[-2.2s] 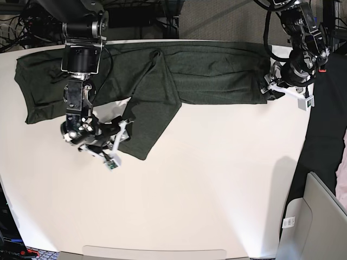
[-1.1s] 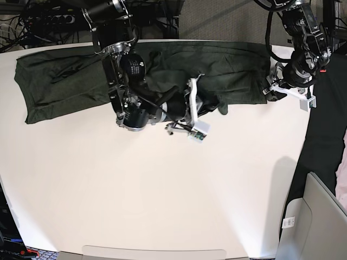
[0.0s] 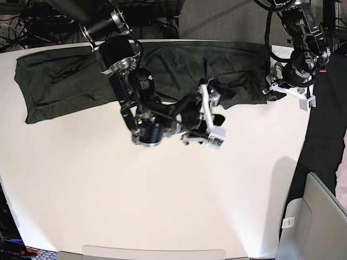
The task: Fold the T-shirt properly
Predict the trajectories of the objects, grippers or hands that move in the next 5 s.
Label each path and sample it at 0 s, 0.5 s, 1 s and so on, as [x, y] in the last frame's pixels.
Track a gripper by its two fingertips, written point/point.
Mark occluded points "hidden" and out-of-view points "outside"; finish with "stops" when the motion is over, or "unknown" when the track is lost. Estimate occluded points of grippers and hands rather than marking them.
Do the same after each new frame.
dark green T-shirt: [139, 75] [139, 75] [139, 75] [138, 75] [140, 77] [149, 86] [140, 87] [125, 86] stops
robot's left gripper: [277, 92]/[267, 97] [278, 79]/[265, 84] [265, 77]/[251, 81] [247, 77]/[236, 80] [246, 87]/[244, 88] [260, 113]/[258, 113] [224, 120]/[222, 121] [166, 100]/[165, 100] [156, 107]/[154, 108] [147, 99]/[143, 99] [145, 105]/[139, 105]
robot's right gripper: [229, 92]/[221, 113] [150, 109]/[137, 127] [113, 99]/[98, 117] [106, 95]/[91, 112] [87, 92]/[78, 102] [75, 90]/[74, 91] [69, 93]/[68, 93] [53, 92]/[52, 93] [55, 91]/[55, 91] [60, 95]/[59, 95] [62, 101]/[62, 101]

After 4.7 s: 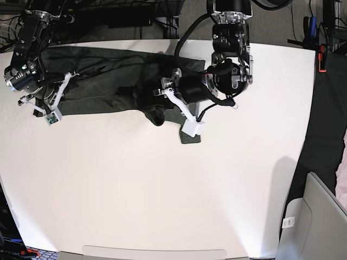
dark green T-shirt: [123, 87] [123, 87] [123, 87] [123, 87] [123, 87] [123, 87] [123, 87] [123, 87] [123, 87] [125, 86] [130, 87]
robot's left gripper: [145, 103]/[140, 103] [150, 106]/[143, 107] [220, 99]/[213, 101] [226, 95]/[217, 99] [224, 97]/[216, 101] [215, 95]/[206, 98] [215, 94]/[206, 97] [215, 94]/[206, 97] [214, 94]/[206, 97] [214, 94]/[205, 97] [213, 89]/[204, 91]
robot's right gripper: [62, 94]/[61, 94] [68, 115]/[68, 116] [147, 142]/[132, 153] [154, 147]/[143, 156] [42, 105]/[30, 110] [27, 87]/outside [38, 79]/[14, 83] [43, 81]/[30, 81] [68, 84]/[55, 86] [75, 78]/[62, 81] [82, 84]/[79, 85]

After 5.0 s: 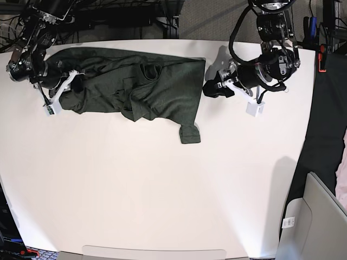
dark green T-shirt: [130, 87] [132, 97] [147, 100] [161, 99] stops
robot's left gripper: [213, 89]/[204, 91] [200, 85]/[191, 87] [198, 80]/[189, 82] [200, 75]/[191, 77] [210, 78]/[201, 80] [210, 78]/[201, 80] [209, 79]/[200, 81] [210, 79]/[200, 81] [211, 81]/[202, 83] [213, 100]/[206, 101] [172, 112]/[164, 111]
robot's right gripper: [82, 84]/[79, 85] [66, 114]/[64, 115] [118, 121]/[115, 122] [178, 117]/[176, 119] [190, 104]/[180, 112] [131, 119]/[120, 128] [141, 94]/[132, 102] [178, 81]/[176, 85] [186, 59]/[183, 68] [139, 136]/[132, 145] [132, 115]/[128, 120]

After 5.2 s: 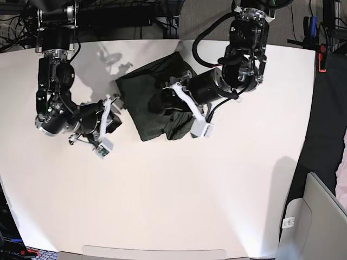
dark green T-shirt: [163, 99] [163, 99] [167, 97] [173, 95] [176, 97] [171, 99] [159, 102] [160, 119] [161, 125] stops
robot's left gripper: [159, 110]/[151, 108] [155, 107]/[151, 106] [191, 95]/[186, 94] [204, 95]/[199, 93] [179, 79]/[174, 78] [163, 65]/[158, 62] [181, 75]/[177, 73] [194, 110]/[190, 108] [187, 122]/[183, 121] [211, 112]/[206, 111] [200, 124]/[187, 122]
robot's right gripper: [118, 117]/[114, 122] [113, 118]/[109, 122] [115, 118]/[111, 122] [126, 118]/[122, 121] [161, 150]/[156, 154] [174, 127]/[170, 131] [136, 115]/[133, 119] [120, 98]/[116, 103] [110, 94]/[106, 98] [115, 112]/[111, 116] [109, 122]/[104, 126]

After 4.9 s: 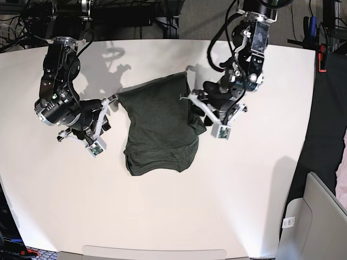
robot's left gripper: [202, 123]/[189, 121] [190, 121]/[178, 120] [187, 114]/[183, 114] [185, 115]/[184, 114] [195, 127]/[186, 127] [190, 123]/[182, 124] [185, 128]/[184, 128] [186, 122]/[184, 123] [198, 117]/[196, 117] [200, 134]/[190, 136] [194, 129]/[184, 130]
robot's right gripper: [108, 122]/[102, 126] [102, 124]/[96, 127] [94, 121]/[89, 124] [95, 120]/[89, 123] [95, 120]/[89, 123] [95, 120]/[89, 123] [95, 120]/[89, 123] [95, 120]/[89, 123] [96, 120]/[90, 123] [96, 117]/[91, 120] [96, 117]/[90, 120]

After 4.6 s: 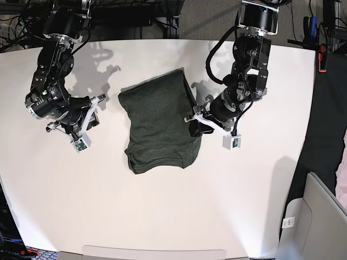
robot's left gripper: [200, 131]/[190, 133] [191, 128]/[181, 129] [180, 126]/[178, 126] [190, 126]/[189, 126] [194, 125]/[185, 126] [189, 120]/[179, 122] [181, 117]/[178, 118] [183, 129]/[182, 129] [185, 122]/[184, 122] [196, 129]/[186, 132] [193, 135]/[181, 138]

